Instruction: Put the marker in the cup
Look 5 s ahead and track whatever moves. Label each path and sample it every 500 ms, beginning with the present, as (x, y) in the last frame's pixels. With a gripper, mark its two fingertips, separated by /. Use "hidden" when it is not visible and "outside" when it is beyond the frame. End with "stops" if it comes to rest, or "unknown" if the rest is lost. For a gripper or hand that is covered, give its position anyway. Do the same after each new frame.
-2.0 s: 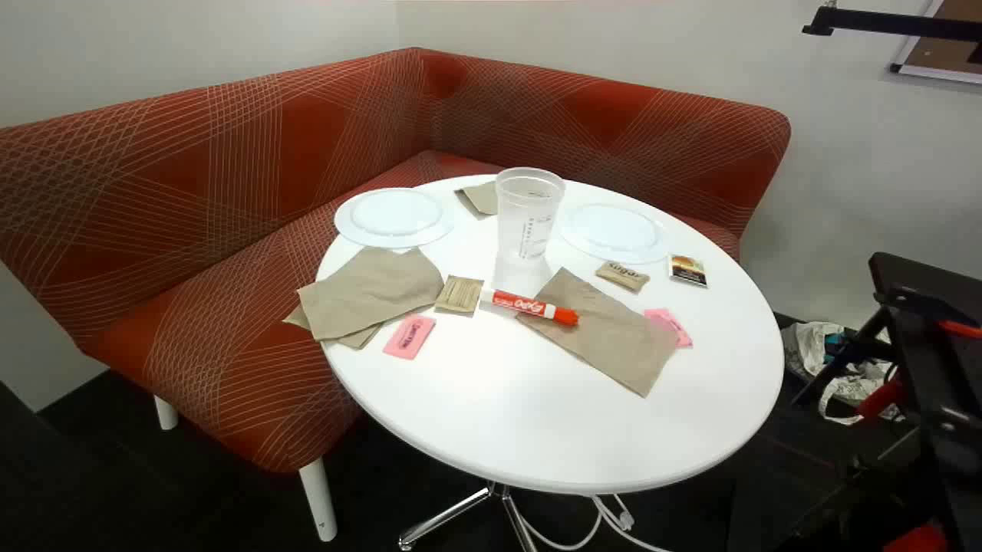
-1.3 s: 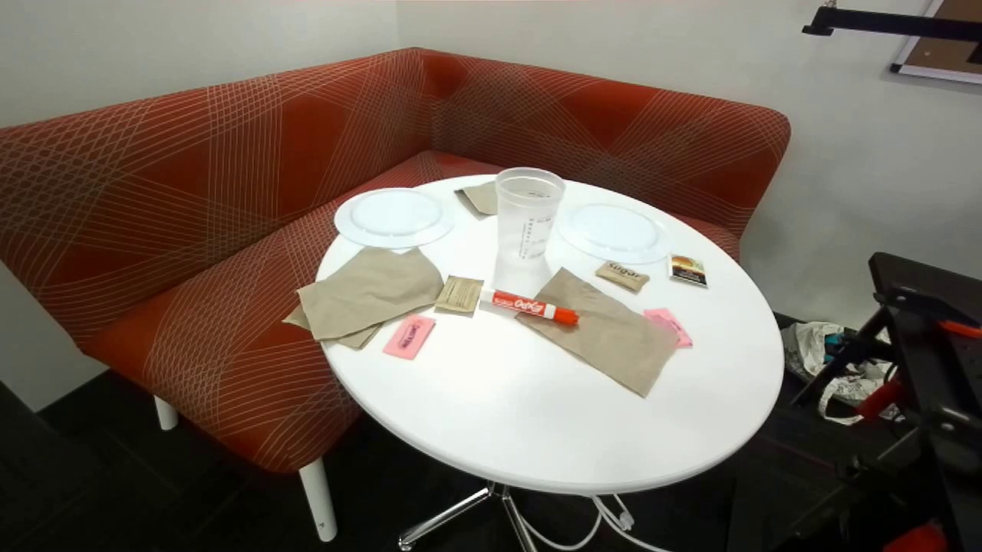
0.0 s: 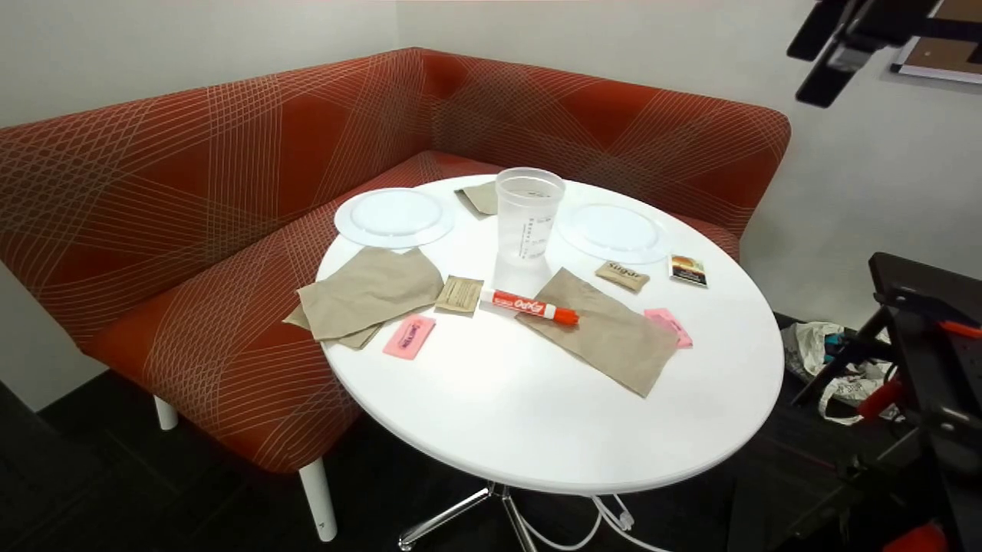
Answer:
gripper: (797, 56)/(809, 97) (692, 107)/(696, 152) (664, 112)/(667, 158) (659, 117)/(660, 161) (611, 166)/(605, 206) (578, 213)/(565, 254) (560, 247)/(546, 292) (547, 262)/(532, 307) (531, 271)/(513, 315) (517, 285)/(501, 320) (507, 297)/(502, 307)

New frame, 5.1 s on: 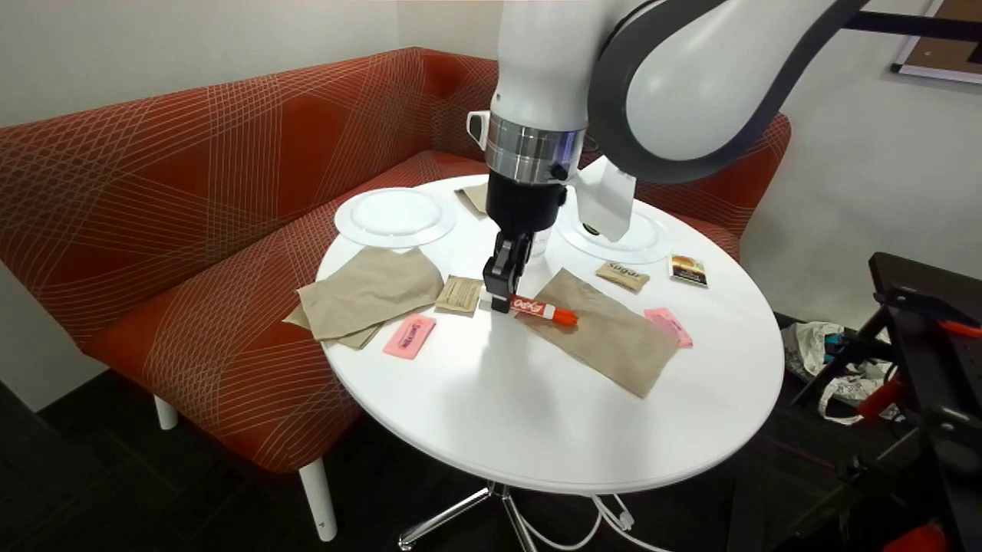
red Expo marker: (528, 307) (516, 289) (532, 220) (548, 152) (549, 161) (544, 152) (534, 132) (535, 116) (551, 109) (572, 103) hidden
gripper: (506, 297)/(502, 307) (493, 280)/(487, 289) (501, 206)/(494, 215) (516, 145)/(509, 153) (518, 154)/(511, 162) (519, 143)/(509, 150) (521, 110)/(506, 116) (527, 90)/(510, 92) (568, 65)/(550, 65) (584, 68)/(566, 68) (573, 56)/(555, 57)

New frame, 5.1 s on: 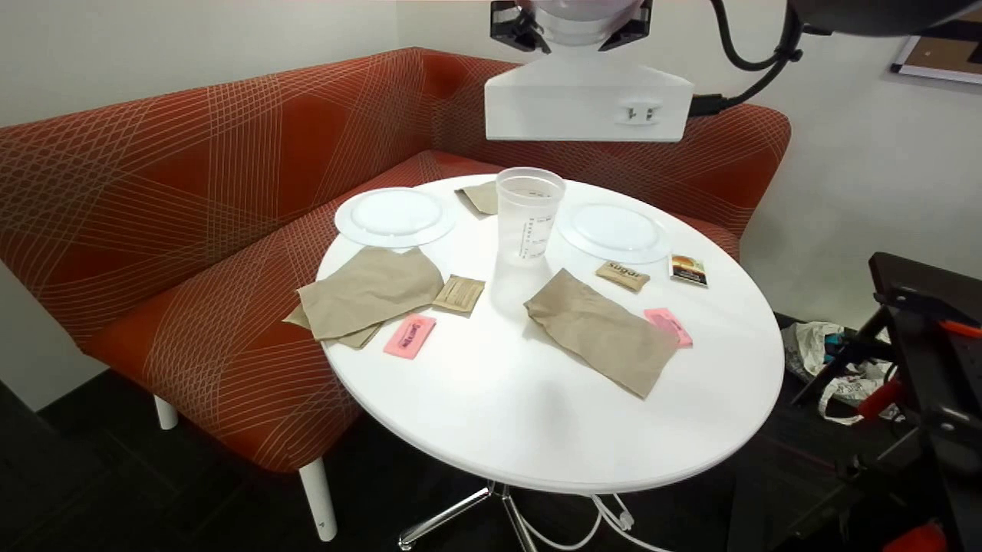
gripper: (570, 51)/(552, 52) (576, 40)/(558, 41) (572, 64)/(555, 65) (561, 75)/(545, 76) (546, 87)/(530, 88) (539, 104)/(523, 105) (536, 123)/(521, 124) (532, 147)/(518, 147) (541, 149)/(496, 151) (553, 133)/(485, 134) (579, 71)/(501, 70)

